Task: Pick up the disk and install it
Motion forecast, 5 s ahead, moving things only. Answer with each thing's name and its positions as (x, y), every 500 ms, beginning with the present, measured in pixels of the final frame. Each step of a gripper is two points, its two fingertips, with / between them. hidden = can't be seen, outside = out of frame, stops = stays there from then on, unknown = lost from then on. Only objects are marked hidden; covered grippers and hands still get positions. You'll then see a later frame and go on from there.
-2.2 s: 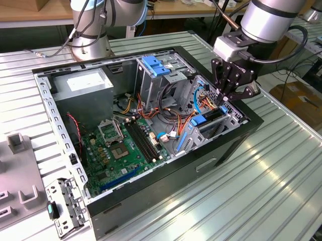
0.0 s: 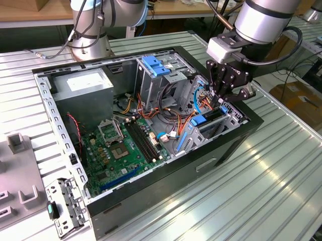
gripper: (216, 104)/(216, 104) (215, 104)/(216, 104) (217, 102)/(217, 102) (221, 94)/(221, 94) (219, 89)/(219, 89) (212, 83)/(212, 84) (208, 80)/(209, 80) (210, 83)/(210, 83) (206, 83)/(212, 87) (205, 81)/(213, 86) (205, 79)/(212, 85)

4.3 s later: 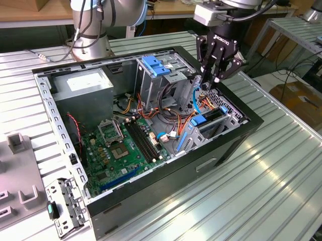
gripper: (205, 82)/(213, 87) (205, 79)/(212, 85) (202, 78)/(209, 83) (202, 80)/(209, 86) (202, 83)/(209, 88) (204, 87)/(206, 88) (206, 89)/(208, 90) (207, 91)/(208, 92) (206, 93)/(207, 94) (208, 96)/(210, 97) (210, 98)/(212, 99)

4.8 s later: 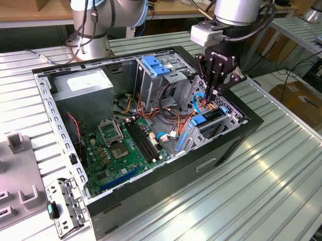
gripper: (210, 98)/(211, 99) (211, 97)/(213, 99) (211, 100)/(213, 102) (209, 103)/(211, 104) (212, 106)/(214, 107) (213, 108)/(215, 109) (213, 108)/(215, 110) (213, 108)/(215, 110) (212, 108)/(214, 109) (212, 107)/(214, 108) (211, 106)/(212, 107)

